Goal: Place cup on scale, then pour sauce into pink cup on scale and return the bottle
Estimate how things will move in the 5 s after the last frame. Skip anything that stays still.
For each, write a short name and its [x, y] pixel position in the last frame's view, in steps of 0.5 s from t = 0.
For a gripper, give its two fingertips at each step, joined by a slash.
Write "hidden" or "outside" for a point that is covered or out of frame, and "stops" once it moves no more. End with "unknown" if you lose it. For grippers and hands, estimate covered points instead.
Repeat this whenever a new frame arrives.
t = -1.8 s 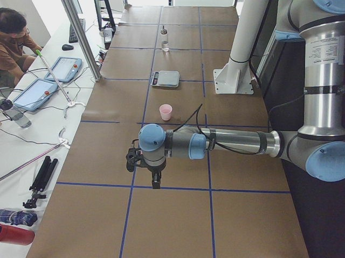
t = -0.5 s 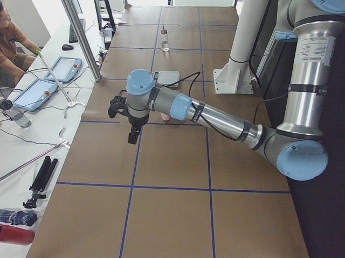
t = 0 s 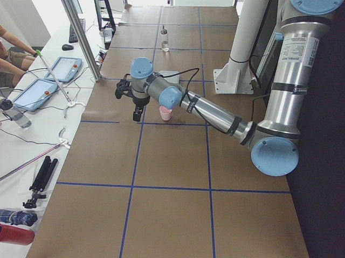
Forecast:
pink cup: [166, 112] [166, 112] [166, 112] [166, 112] [166, 112] [166, 112] [167, 108] [167, 104] [167, 99] [163, 75] [161, 62]
robot's left gripper: [138, 120]/[144, 105] [143, 112]/[148, 98] [150, 112]/[151, 100] [160, 119]/[159, 106] [167, 119]/[165, 107] [168, 121]/[167, 109] [169, 121]/[168, 110] [168, 116]/[168, 115] [170, 104]/[169, 103] [167, 76]/[167, 76] [163, 65]/[163, 65]

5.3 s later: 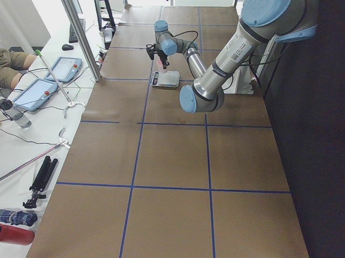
pink cup: [162, 64] [165, 69] [166, 72] [166, 72] [167, 72] [167, 72] [167, 72] hidden hidden hidden hidden
robot's left gripper: [165, 69]/[165, 68] [168, 71]/[168, 70] [169, 74]/[169, 73] [169, 75]/[166, 69] [169, 77]/[165, 67] [165, 78]/[163, 67] [165, 82]/[163, 71] [161, 94]/[161, 83] [157, 100]/[159, 89] stops
robot's right gripper: [168, 1]/outside [168, 1]/outside [168, 2]/outside [170, 3]/outside [173, 13]/[175, 9] [177, 24]/[177, 20] [177, 30]/[176, 25] [174, 34]/[174, 29] [173, 36]/[173, 31] [171, 38]/[171, 32] [171, 39]/[171, 33]

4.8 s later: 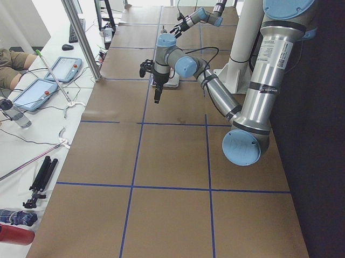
clear glass sauce bottle: [164, 40] [164, 40] [164, 40] [164, 40] [164, 40] [164, 40] [164, 40] [164, 38] [162, 34] [161, 30] [160, 26]
robot's left gripper: [157, 103]/[159, 92] [157, 103]/[159, 92] [157, 103]/[159, 92] [157, 103]/[159, 92] [156, 102]/[159, 91] [156, 102]/[159, 91] [156, 102]/[159, 91] [156, 101]/[159, 90] [156, 101]/[159, 90] [156, 100]/[159, 89] [148, 106]/[155, 96]
robot's right gripper: [171, 39]/[171, 33] [170, 42]/[170, 36] [169, 45]/[169, 39] [169, 45]/[168, 39] [168, 44]/[168, 38] [166, 44]/[165, 37] [165, 44]/[165, 38] [163, 41]/[162, 37] [161, 34]/[159, 28] [160, 28]/[158, 22] [159, 28]/[157, 21]

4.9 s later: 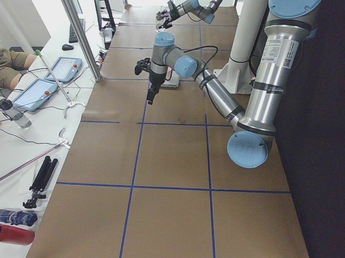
clear glass sauce bottle: [160, 26] [160, 26] [160, 27] [160, 31] [160, 35] [161, 44] stops
robot's left gripper: [150, 104]/[156, 94] [133, 131]/[145, 121] [125, 157]/[138, 145] [122, 176]/[137, 164] [122, 180]/[137, 168] [122, 182]/[137, 170] [121, 182]/[136, 170] [121, 182]/[136, 170] [120, 181]/[136, 169] [119, 179]/[134, 167] [118, 178]/[134, 167]
robot's right gripper: [160, 28]/[157, 21] [157, 27]/[154, 19] [158, 33]/[156, 24] [159, 38]/[158, 28] [158, 39]/[158, 30] [157, 45]/[157, 37] [157, 46]/[157, 39] [157, 45]/[157, 38] stops

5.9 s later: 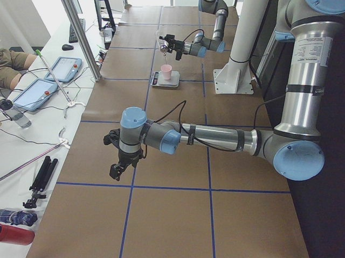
clear glass sauce bottle: [163, 46] [165, 46] [165, 45] [163, 43] [163, 42] [163, 41] [164, 40] [163, 36] stops
robot's left gripper: [118, 179]/[134, 167] [117, 178]/[133, 166] [117, 178]/[133, 166] [117, 178]/[133, 166] [117, 177]/[133, 166] [116, 177]/[132, 165] [117, 174]/[133, 163] [117, 172]/[133, 161] [116, 171]/[132, 161] [118, 174]/[134, 162] [119, 174]/[134, 163]

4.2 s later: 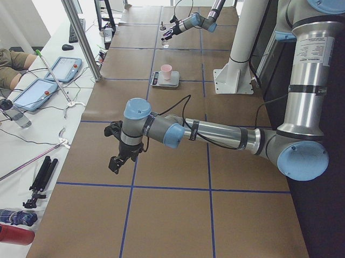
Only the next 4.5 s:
robot's left gripper: [117, 172]/[133, 161] [118, 174]/[134, 163] [119, 174]/[135, 163] [119, 174]/[135, 163] [118, 174]/[134, 163] [118, 173]/[134, 162] [118, 171]/[134, 160] [122, 169]/[138, 159] stops
robot's right gripper: [163, 39]/[164, 35] [163, 40]/[164, 36] [164, 41]/[165, 37] [164, 42]/[166, 38] [165, 42]/[166, 37] [165, 42]/[167, 36] [169, 42]/[171, 36] [177, 34]/[177, 28] [179, 22]/[180, 15] [174, 10]/[174, 3]

